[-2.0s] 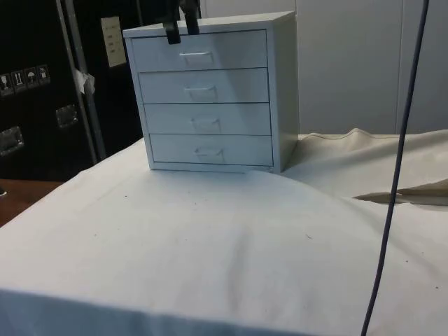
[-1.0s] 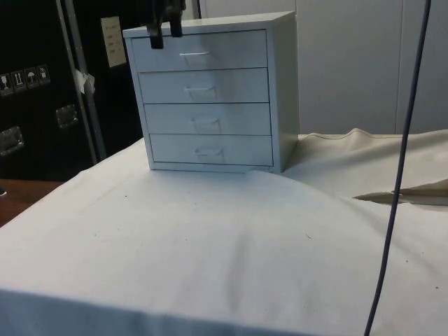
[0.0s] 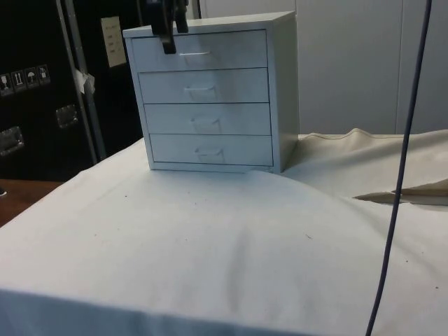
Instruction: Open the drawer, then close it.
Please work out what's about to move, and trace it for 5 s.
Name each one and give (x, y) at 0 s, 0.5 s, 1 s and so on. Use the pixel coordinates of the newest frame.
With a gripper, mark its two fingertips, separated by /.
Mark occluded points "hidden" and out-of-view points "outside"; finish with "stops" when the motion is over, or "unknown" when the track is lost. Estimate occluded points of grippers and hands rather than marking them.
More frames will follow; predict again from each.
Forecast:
white metal drawer with handle: (200, 51) (200, 51) (200, 51) (200, 51) (200, 51) (200, 51) (199, 52) (197, 53) (195, 54) (192, 54) (188, 58)
black two-finger gripper: (170, 52)/(183, 32) (178, 60)/(188, 35) (182, 72)/(193, 44) (184, 78)/(195, 48) (186, 80)/(196, 48) (188, 83)/(197, 54) (192, 75)/(196, 60) (192, 68)/(194, 64) (188, 67)/(190, 63) (183, 68)/(184, 64) (176, 75)/(178, 70)

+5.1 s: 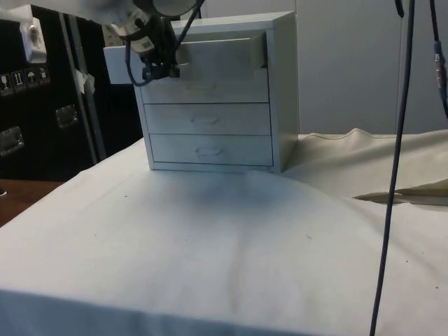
white metal drawer with handle: (187, 60) (183, 64) (181, 65) (179, 64) (181, 68) (181, 67) (184, 77) stops
black two-finger gripper: (175, 76)/(176, 71) (169, 85)/(171, 80) (163, 85)/(165, 81) (162, 83)/(163, 79) (162, 87)/(165, 74) (157, 102)/(163, 54) (150, 114)/(157, 63) (151, 122)/(159, 71) (154, 123)/(165, 76) (150, 127)/(163, 81) (148, 128)/(163, 86)

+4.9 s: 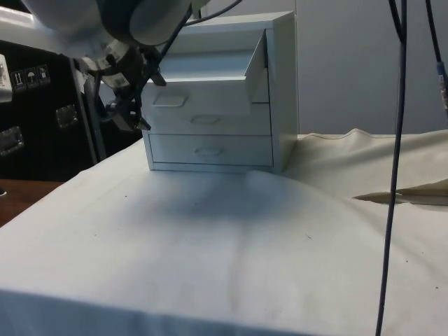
white metal drawer with handle: (184, 77) (184, 77) (184, 77) (184, 77) (184, 75) (184, 69) (186, 65) (190, 62) (193, 58) (197, 53) (198, 52)
black two-finger gripper: (148, 129)/(162, 85) (150, 126)/(164, 89) (159, 111)/(160, 107) (162, 97)/(164, 93) (164, 90)/(165, 87) (165, 78)/(167, 74) (169, 70)/(170, 66) (174, 65)/(175, 62) (181, 59)/(182, 56) (186, 53)/(187, 50) (188, 51)/(189, 47)

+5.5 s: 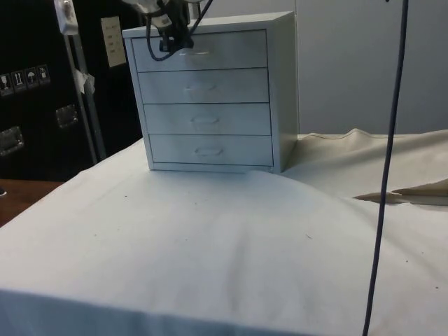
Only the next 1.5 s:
black two-finger gripper: (190, 48)/(191, 44) (181, 50)/(183, 46) (173, 56)/(175, 53) (168, 64)/(173, 53)

